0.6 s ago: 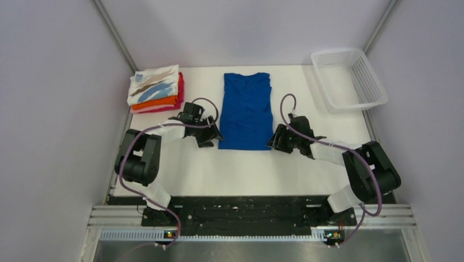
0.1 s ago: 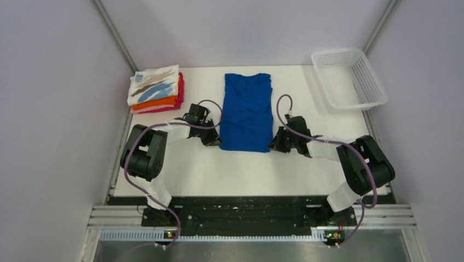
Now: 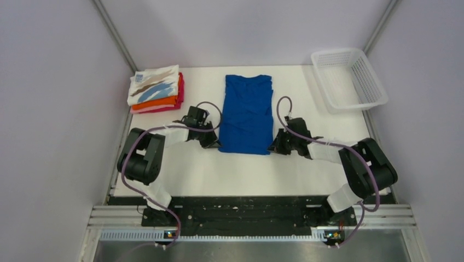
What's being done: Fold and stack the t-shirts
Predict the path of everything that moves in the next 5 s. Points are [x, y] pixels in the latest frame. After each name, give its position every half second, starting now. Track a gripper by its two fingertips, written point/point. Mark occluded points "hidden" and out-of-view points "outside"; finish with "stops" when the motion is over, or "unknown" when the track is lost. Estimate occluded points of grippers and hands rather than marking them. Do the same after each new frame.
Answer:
blue printed t-shirt: [246, 115] [245, 120] [244, 124] [243, 127] [244, 124] [244, 124] [242, 122] [218, 111] [171, 80] [166, 64] [155, 78]
robot's left gripper: [222, 146]/[222, 146] [216, 168]/[216, 168] [216, 130]/[216, 130] [216, 111]/[216, 111] [213, 104]/[227, 96] [212, 121]/[227, 115] [228, 118]/[228, 118] [199, 93]/[199, 93] [163, 65]/[164, 65] [154, 47]/[154, 47] [137, 69]/[137, 69]
robot's right gripper: [268, 150]/[268, 150] [271, 172]/[271, 172] [272, 128]/[272, 128] [269, 113]/[269, 113] [265, 97]/[274, 105] [275, 113]/[287, 121] [285, 115]/[299, 121] [291, 116]/[307, 122] [294, 117]/[311, 122] [298, 117]/[315, 123] [298, 122]/[316, 129]

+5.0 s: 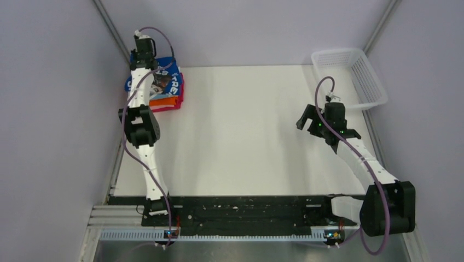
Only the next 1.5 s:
robot's left gripper: [136, 69]/[136, 69] [121, 61]/[141, 59] [148, 71]/[166, 64] [171, 92]/[185, 83]

